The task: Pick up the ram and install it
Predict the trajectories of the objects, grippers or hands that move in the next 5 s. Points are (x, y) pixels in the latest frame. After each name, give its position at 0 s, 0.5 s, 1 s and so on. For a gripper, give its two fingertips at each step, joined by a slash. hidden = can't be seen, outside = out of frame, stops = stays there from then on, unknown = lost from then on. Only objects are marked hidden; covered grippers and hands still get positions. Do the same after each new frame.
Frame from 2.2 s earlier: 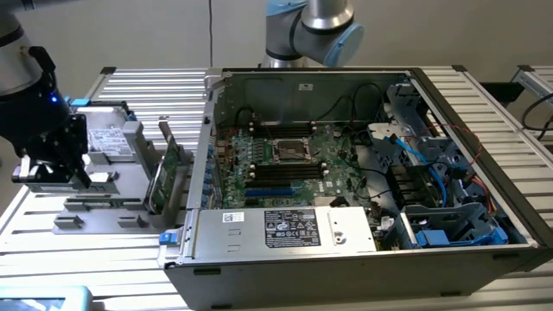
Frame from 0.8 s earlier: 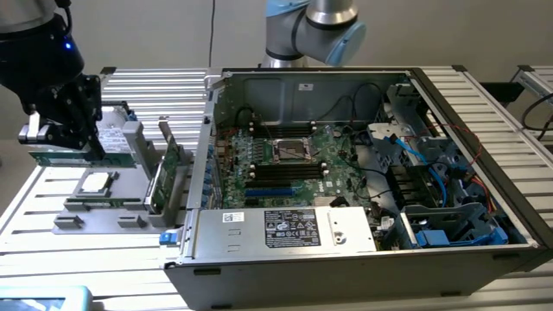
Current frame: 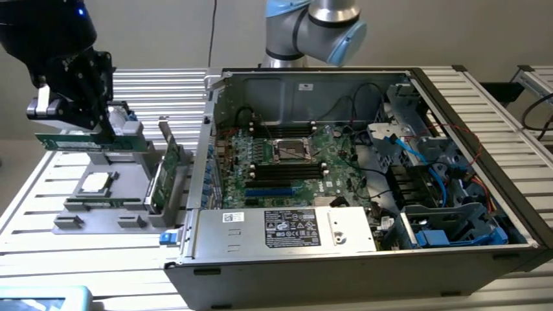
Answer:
green RAM stick: (92, 143) (106, 138) (123, 136) (140, 135) (158, 134) (176, 133) (194, 133) (212, 132) (231, 131) (243, 128) (254, 125)
gripper: (107, 141)/(106, 142) (121, 135)/(120, 136) (137, 133)/(137, 134) (156, 132)/(155, 134) (174, 132)/(174, 133) (192, 131)/(192, 132) (211, 130)/(210, 132) (229, 130)/(228, 131) (247, 129)/(247, 131) (264, 128)/(265, 129) (281, 126)/(281, 127)

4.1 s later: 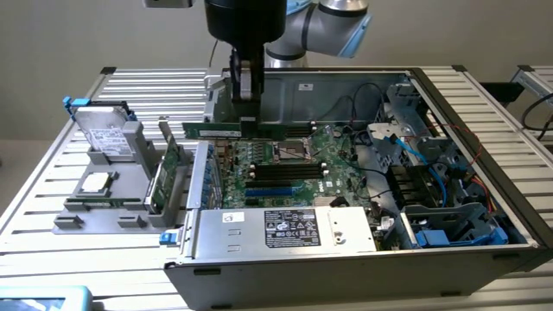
green RAM stick: (234, 131) (245, 128) (256, 124) (267, 120) (278, 116) (283, 114) stops
gripper: (251, 129)/(250, 130) (268, 127)/(268, 128) (283, 125)/(283, 126) (290, 119)/(290, 120) (292, 114)/(293, 115) (296, 112)/(296, 113) stops

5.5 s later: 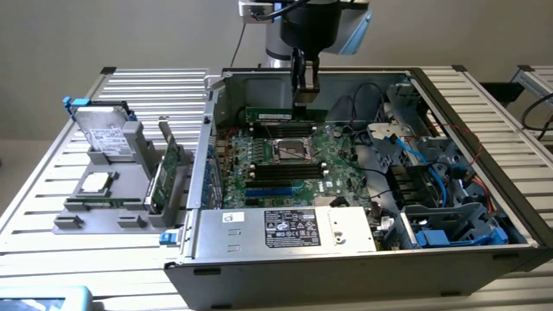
green RAM stick: (286, 116) (286, 116) (286, 118) (286, 121) (286, 124) (286, 126) (287, 129) (287, 131) (287, 133) stops
gripper: (298, 113)/(298, 114) (298, 114)/(298, 115) (297, 116)/(297, 117) (297, 119)/(297, 120) (297, 122)/(297, 123) (297, 123)/(298, 124) (298, 126)/(298, 127) (298, 128)/(298, 129) stops

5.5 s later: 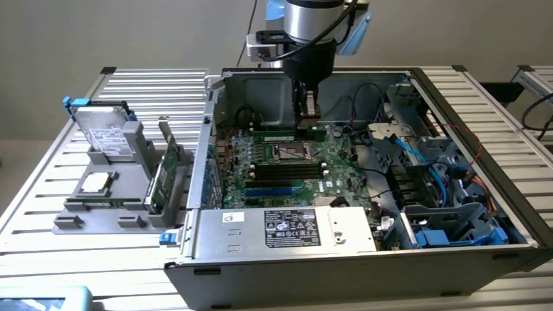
green RAM stick: (289, 137) (290, 139) (290, 142) (291, 143) (291, 145) (291, 146) (291, 147) (291, 150) (290, 153) stops
gripper: (300, 134)/(300, 135) (300, 137)/(300, 138) (300, 139)/(300, 140) (301, 141)/(301, 142) (301, 142)/(301, 143) (302, 144)/(302, 144) (302, 145)/(302, 146) (301, 148)/(301, 149) (301, 151)/(301, 151) stops

